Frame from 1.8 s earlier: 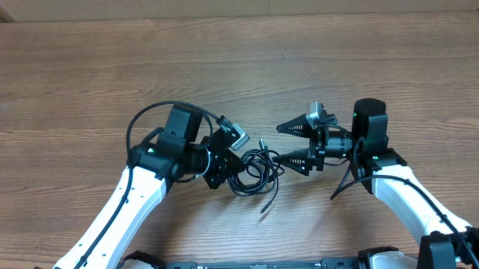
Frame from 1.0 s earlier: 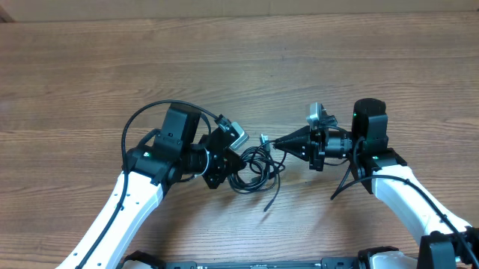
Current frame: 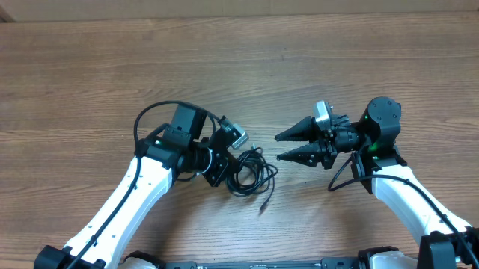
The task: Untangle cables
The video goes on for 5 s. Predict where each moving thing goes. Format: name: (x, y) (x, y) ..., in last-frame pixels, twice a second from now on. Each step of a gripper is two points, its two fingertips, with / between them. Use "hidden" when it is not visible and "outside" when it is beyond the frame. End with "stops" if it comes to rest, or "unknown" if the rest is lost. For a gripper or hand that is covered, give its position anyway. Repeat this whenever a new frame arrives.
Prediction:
tangled black cable bundle: (252, 173) (255, 167) (232, 134) (211, 120) (207, 139) (205, 145) (204, 144) (205, 150) (210, 153) (216, 156) (217, 154)
robot's left gripper: (238, 167)/(239, 168) (242, 160)/(243, 161) (211, 130)/(212, 130) (196, 130)/(197, 129) (191, 149)/(192, 148) (191, 152)/(191, 151) (191, 152)/(191, 151) (193, 159)/(193, 158) (196, 161)/(196, 159) (204, 164)/(204, 163) (205, 161)/(205, 160)
robot's right gripper: (280, 154)/(277, 139) (280, 153)/(277, 140) (279, 152)/(277, 141) (277, 143)/(276, 133) (275, 138)/(275, 130) (269, 144)/(269, 135) (263, 150)/(263, 139) (241, 168)/(241, 152) (231, 162)/(233, 149) (231, 156)/(232, 151) (231, 156)/(232, 151)

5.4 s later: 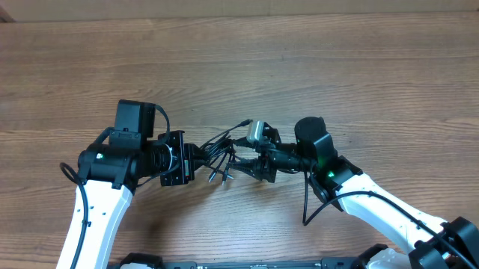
tangled black cable bundle: (218, 152) (218, 153) (212, 159) (192, 168) (189, 164) (200, 157) (210, 154) (217, 151) (219, 152) (206, 161) (194, 167)
robot's left gripper: (206, 159)/(206, 158) (208, 159)/(208, 158) (202, 161)/(202, 160) (174, 178)/(173, 177) (177, 173)/(176, 171) (189, 163)/(189, 162) (197, 162)/(196, 161) (205, 160)/(204, 159) (207, 160)/(207, 159) (197, 165)/(197, 164) (176, 176)/(176, 175)
robot's right gripper: (230, 163)/(234, 145) (232, 154)/(233, 152) (233, 153)/(233, 153) (244, 145)/(244, 145) (243, 159)/(250, 136) (234, 181)/(236, 149) (229, 177)/(233, 151) (230, 171)/(233, 155) (231, 166)/(232, 159) (229, 160)/(229, 160) (246, 148)/(246, 148)

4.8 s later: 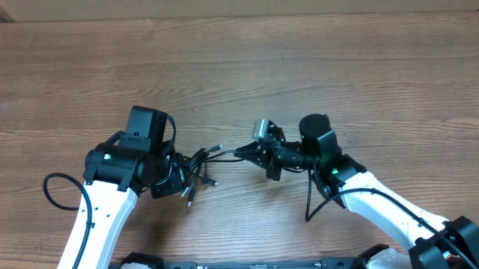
tangled black cable bundle: (198, 167) (188, 167) (180, 165) (186, 149) (194, 136) (201, 135) (212, 145) (226, 158) (244, 168) (256, 166) (257, 158)
robot's left gripper: (183, 173)/(183, 172) (169, 176)/(169, 175) (164, 172)/(163, 171) (169, 145)/(169, 144) (180, 134)/(181, 133) (183, 132)/(185, 132) (197, 137)/(198, 138) (212, 154)/(212, 155) (238, 164)/(239, 165) (244, 158)/(244, 159) (240, 141)/(246, 182)
robot's right gripper: (238, 152)/(238, 152) (252, 146)/(252, 146) (253, 149)/(258, 139) (252, 150)/(258, 138) (251, 151)/(256, 138) (247, 163)/(255, 137) (246, 177)/(250, 144) (246, 176)/(249, 143) (246, 176)/(249, 142) (247, 164)/(247, 162) (249, 156)/(249, 156)

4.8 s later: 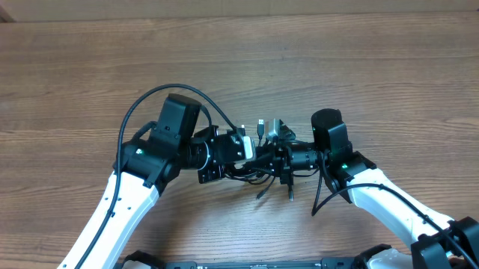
tangled black cable bundle: (257, 162) (257, 151) (257, 145) (259, 144) (259, 144) (259, 144) (259, 143) (258, 146) (251, 152) (239, 162) (238, 168)
robot's left gripper: (242, 154)/(244, 162) (232, 139)/(244, 178) (197, 134)/(230, 155) (198, 135)/(234, 146) (212, 142)/(240, 150) (227, 139)/(240, 143) (237, 140)/(237, 140) (238, 141)/(238, 141) (231, 150)/(231, 151) (217, 159)/(217, 159) (218, 165)/(218, 165)
robot's right gripper: (246, 162)/(246, 162) (251, 148)/(251, 148) (253, 140)/(253, 140) (253, 140)/(253, 140) (253, 140)/(253, 140) (254, 140)/(254, 140) (254, 139)/(254, 139) (252, 143)/(257, 135) (247, 151)/(261, 129) (248, 157)/(261, 134) (247, 170)/(254, 144)

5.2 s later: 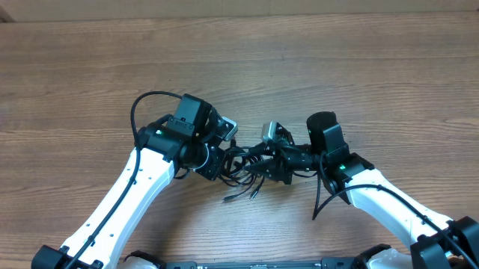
tangled black cable bundle: (239, 168) (242, 170) (240, 166) (243, 161) (246, 157) (241, 158) (237, 159) (237, 156) (239, 155) (244, 157) (248, 157)
robot's left gripper: (221, 164)/(221, 164) (222, 163)/(222, 163) (215, 160)/(215, 160) (211, 156)/(211, 156) (211, 155)/(211, 155) (207, 156)/(207, 156) (206, 155)/(206, 155) (207, 151)/(208, 151) (209, 150)/(210, 150) (217, 152)/(218, 152) (230, 151)/(231, 151)
robot's right gripper: (247, 165)/(249, 154) (248, 159)/(248, 159) (249, 155)/(249, 155) (260, 143)/(260, 143) (268, 139)/(268, 139) (268, 136)/(285, 128) (257, 144)/(276, 125) (255, 162)/(265, 134) (255, 167)/(262, 138) (257, 163)/(266, 137) (259, 161)/(272, 137)

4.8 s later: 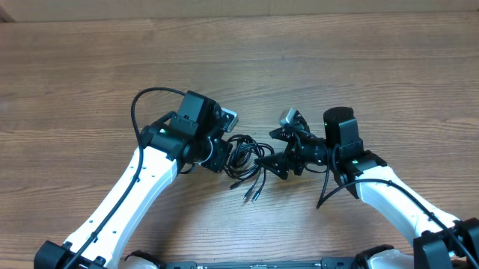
tangled black cable bundle: (247, 159) (251, 155) (253, 148) (251, 144) (241, 170) (253, 172) (251, 174) (253, 169) (262, 160) (265, 150) (264, 141)
robot's left gripper: (224, 154)/(224, 155) (238, 149)/(238, 149) (247, 132)/(248, 132) (252, 122)/(252, 122) (246, 154)/(246, 154) (255, 156)/(255, 156) (253, 159)/(254, 159) (252, 158)/(252, 159) (251, 157)/(251, 157) (249, 155)/(253, 159) (238, 146)/(260, 169)
robot's right gripper: (258, 161)/(270, 135) (261, 159)/(272, 139) (261, 159)/(272, 139) (262, 161)/(272, 141) (260, 161)/(273, 137) (262, 156)/(270, 142) (260, 155)/(266, 142) (263, 146)/(263, 146) (266, 131)/(266, 131) (269, 111)/(269, 111) (271, 109)/(271, 109)

